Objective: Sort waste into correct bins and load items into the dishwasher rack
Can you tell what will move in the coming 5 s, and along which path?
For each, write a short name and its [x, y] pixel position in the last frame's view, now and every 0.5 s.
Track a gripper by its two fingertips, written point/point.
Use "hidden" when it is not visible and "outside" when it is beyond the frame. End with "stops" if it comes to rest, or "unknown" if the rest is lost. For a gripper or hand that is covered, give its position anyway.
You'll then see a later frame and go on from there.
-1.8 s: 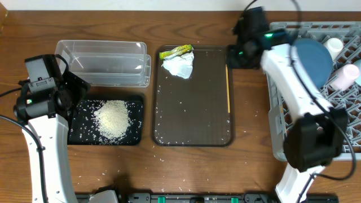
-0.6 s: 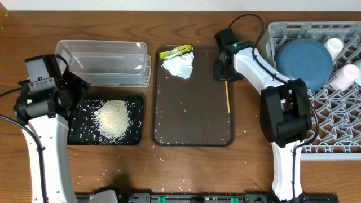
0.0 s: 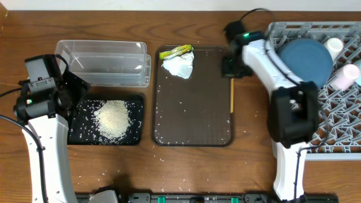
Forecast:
wooden chopstick: [232, 80] [275, 69] [285, 85] [281, 103] stops
left gripper: [85, 89]/[65, 73] [85, 89]/[65, 73] [85, 89]/[65, 73] [85, 89]/[65, 73] [85, 89]/[65, 73] [85, 89]/[65, 73] [85, 89]/[65, 73] [92, 86]/[73, 70] [131, 74]/[119, 56] [177, 69]/[176, 48] [189, 62]/[188, 44]
right gripper: [230, 72]/[234, 72] [274, 59]/[278, 59] [285, 66]/[293, 66] [279, 68]/[292, 70] [263, 63]/[277, 66] [246, 49]/[259, 53] [287, 31]/[300, 34] [311, 34]/[326, 18] stops

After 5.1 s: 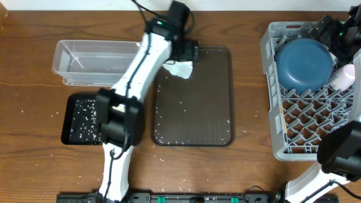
crumpled white napkin: [178, 65] [178, 65] [179, 66] [179, 70] [173, 59] [118, 56] [108, 59] stops
left gripper: [192, 61]/[191, 43] [191, 70]/[188, 51] [189, 68]/[187, 57] [189, 69]/[187, 65] [182, 58]/[180, 55] [123, 51]/[121, 48] [115, 45]/[103, 36] [148, 47]/[133, 38] [186, 52]/[173, 44] [186, 57]/[173, 46] [186, 63]/[173, 47]

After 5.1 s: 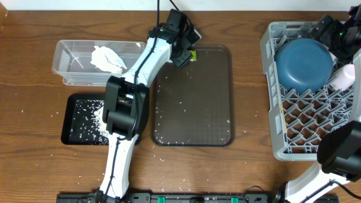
yellow-green snack wrapper: [179, 55] [179, 56] [178, 58] [135, 26] [112, 46] [115, 54] [118, 61] stops
left gripper: [186, 63]/[173, 48] [183, 61]/[175, 51] [180, 59]/[177, 55] [136, 28]/[134, 23] [100, 42]/[100, 24] [89, 66]/[95, 45] [80, 93]/[89, 69] [87, 125]/[80, 106] [97, 133]/[77, 114] [116, 129]/[95, 101] [125, 121]/[99, 107]

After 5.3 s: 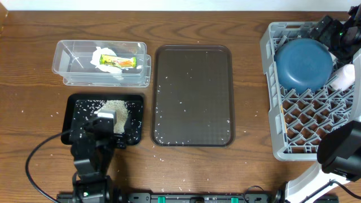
right gripper: [311, 34]/[326, 18] [311, 34]/[326, 18] [311, 34]/[326, 18] [311, 34]/[326, 18] [311, 34]/[326, 18] [312, 34]/[328, 17] [318, 42]/[332, 22] [310, 63]/[328, 45] [274, 80]/[308, 78] [261, 103]/[296, 99] [256, 111]/[291, 105]

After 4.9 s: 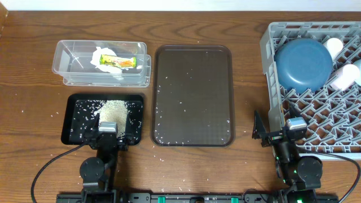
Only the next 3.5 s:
right gripper: [256, 111]/[291, 105] [257, 112]/[291, 108] [258, 114]/[292, 111] [258, 116]/[292, 114] stops

